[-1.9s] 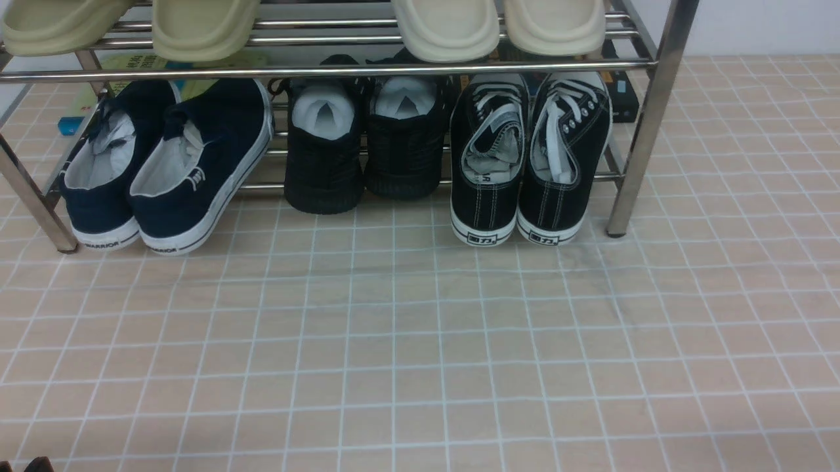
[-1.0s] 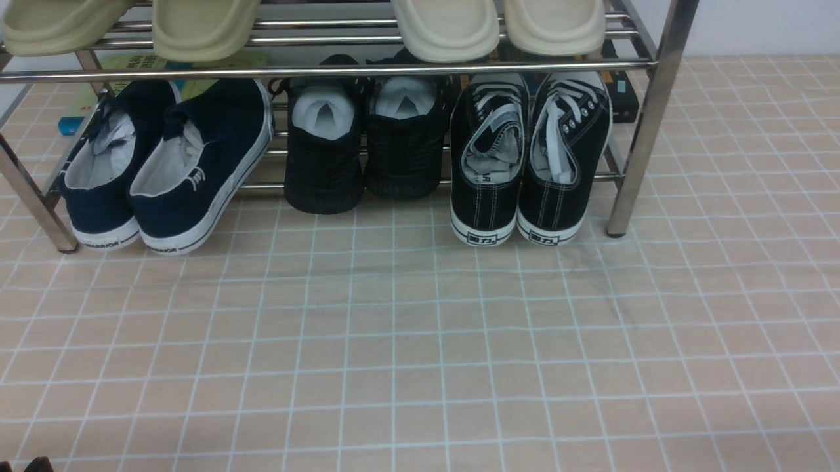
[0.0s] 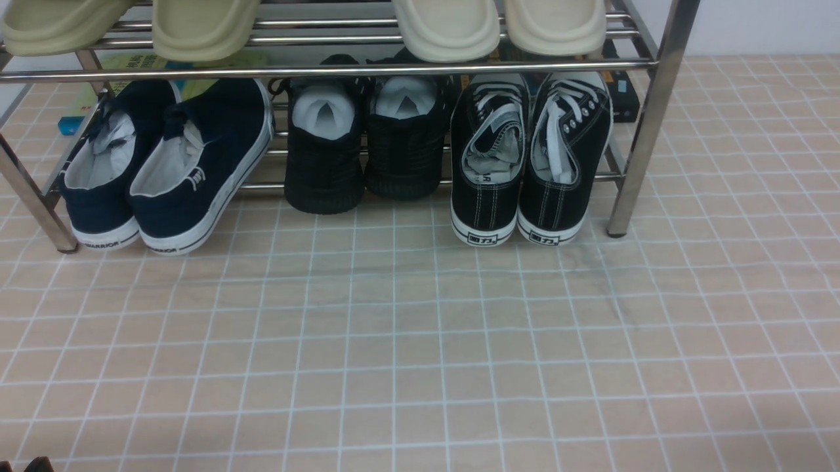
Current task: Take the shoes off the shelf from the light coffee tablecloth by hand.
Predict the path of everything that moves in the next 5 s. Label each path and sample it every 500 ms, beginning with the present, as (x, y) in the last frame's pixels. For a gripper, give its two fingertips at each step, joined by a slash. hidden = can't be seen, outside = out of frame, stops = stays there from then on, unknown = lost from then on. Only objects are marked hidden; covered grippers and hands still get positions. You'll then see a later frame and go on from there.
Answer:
black canvas sneaker with white laces: (488, 156) (488, 156) (488, 156) (488, 156) (488, 156) (489, 155) (486, 149) (468, 141) (450, 132) (470, 172) (470, 319)
robot's right gripper: outside outside (657, 308)/(658, 308) (510, 188)/(524, 186) (441, 173)/(475, 168) (454, 182)/(464, 180) (463, 156)/(465, 155) (437, 143)/(440, 142) (412, 108)/(415, 107) (464, 166)/(467, 165) (461, 278)/(465, 275)

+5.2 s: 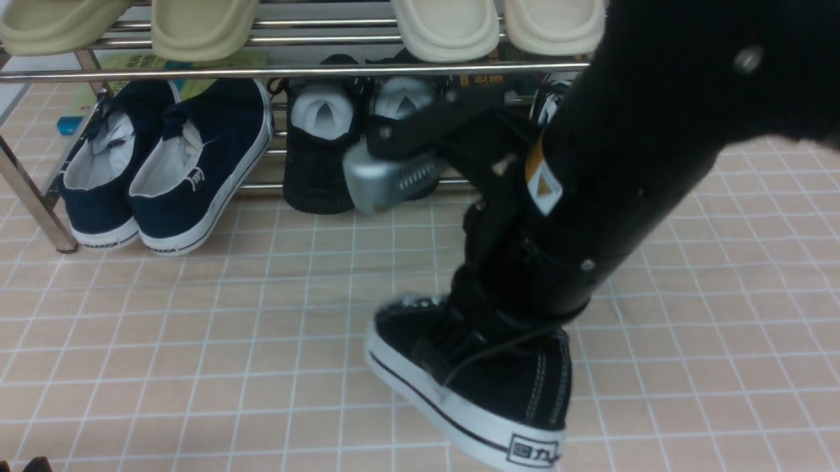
black canvas sneaker with white laces: (470, 378) (509, 312) (498, 283) (497, 306) (488, 344) stops
black canvas sneaker with white laces: (564, 155) (564, 155) hidden hidden (564, 155) (564, 155) (564, 155) (566, 155) (578, 176) (615, 268) (624, 281)
robot's right gripper: (480, 347)/(484, 344) (502, 293)/(505, 290) (497, 278)/(500, 275) (484, 308)/(488, 305) (464, 323)/(490, 305) (552, 189)/(558, 187) (504, 180)/(547, 166) (510, 186)/(549, 172) (560, 208)/(562, 207) (613, 284)/(615, 283) (626, 318)/(629, 317)

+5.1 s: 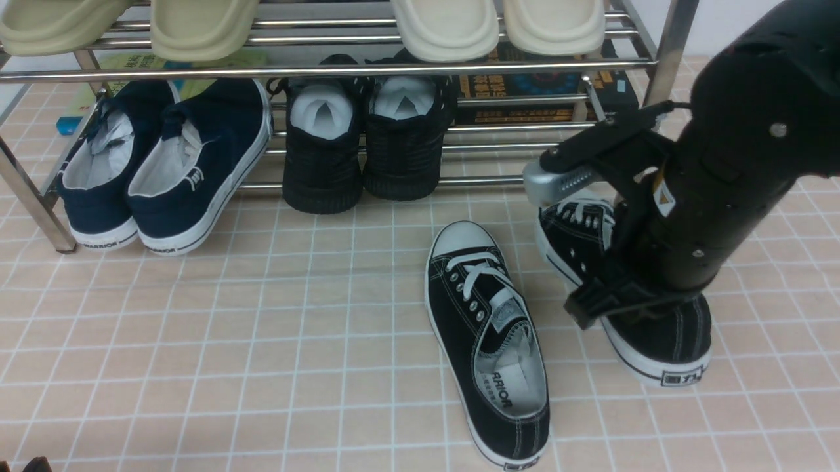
black canvas sneaker with white laces: (623, 278) (601, 266) (589, 274) (575, 288) (571, 309) stops
robot's right gripper: (624, 312)/(627, 311) (604, 303)/(607, 301) (582, 315)/(585, 312) (571, 339)/(579, 334) (577, 381)/(595, 368) (771, 266)/(771, 266) (781, 299)/(781, 299) (786, 289)/(787, 288) (783, 292)/(785, 289) (791, 292)/(794, 288) outside

